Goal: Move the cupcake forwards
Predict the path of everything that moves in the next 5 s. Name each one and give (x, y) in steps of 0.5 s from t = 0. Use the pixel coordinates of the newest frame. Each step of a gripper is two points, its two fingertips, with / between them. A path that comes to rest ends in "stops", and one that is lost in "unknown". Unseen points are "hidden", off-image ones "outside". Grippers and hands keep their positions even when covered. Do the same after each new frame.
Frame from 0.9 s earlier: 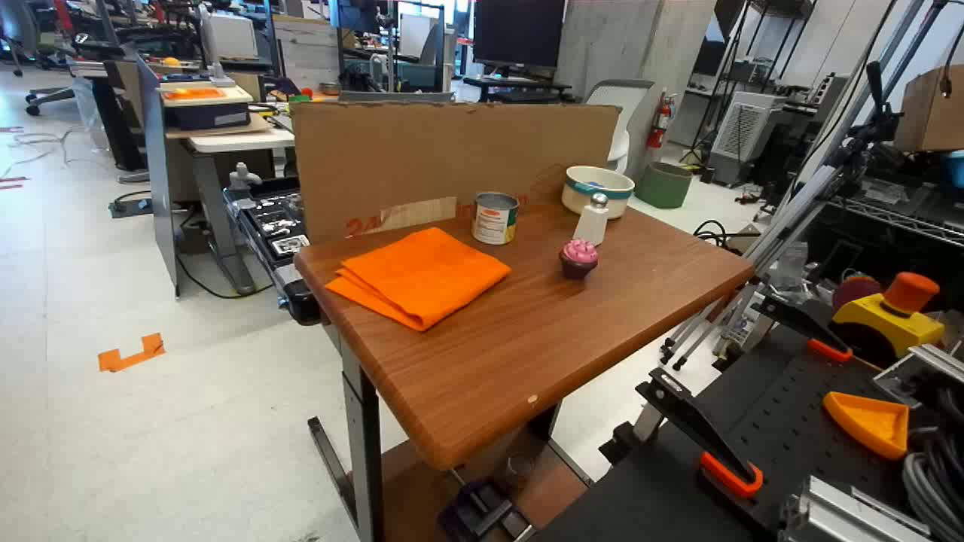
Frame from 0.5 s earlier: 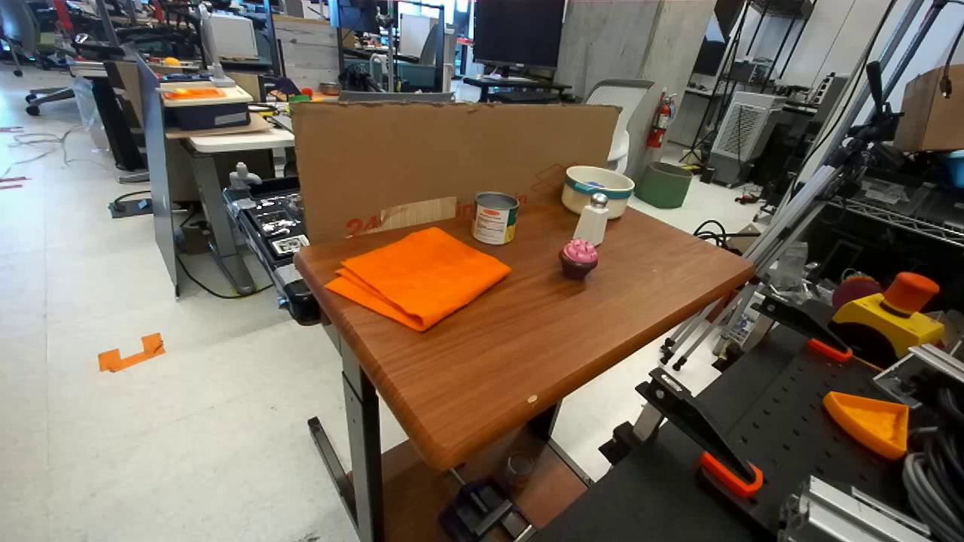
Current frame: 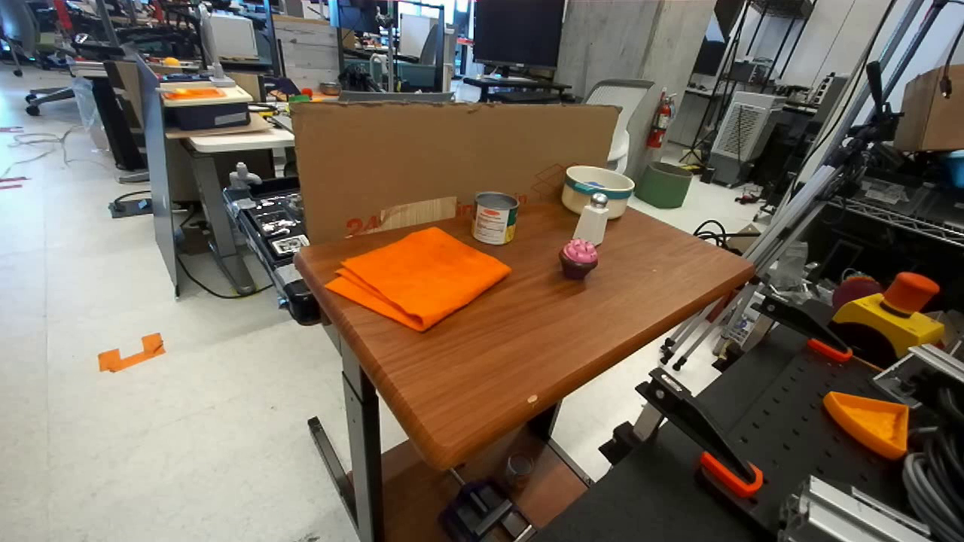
pink frosted cupcake: (578, 259) (578, 259) (578, 259) (578, 259) (578, 259) (578, 259) (578, 259) (573, 280) (580, 321) (591, 331) (604, 321)
gripper: outside outside (726, 121)/(680, 126) (665, 181)/(625, 184) (627, 219)/(589, 227) (599, 242)/(561, 252) (581, 261)/(557, 267) (575, 280)/(552, 290) (578, 317)/(556, 334) (596, 326)/(568, 351) (646, 284)/(605, 305)

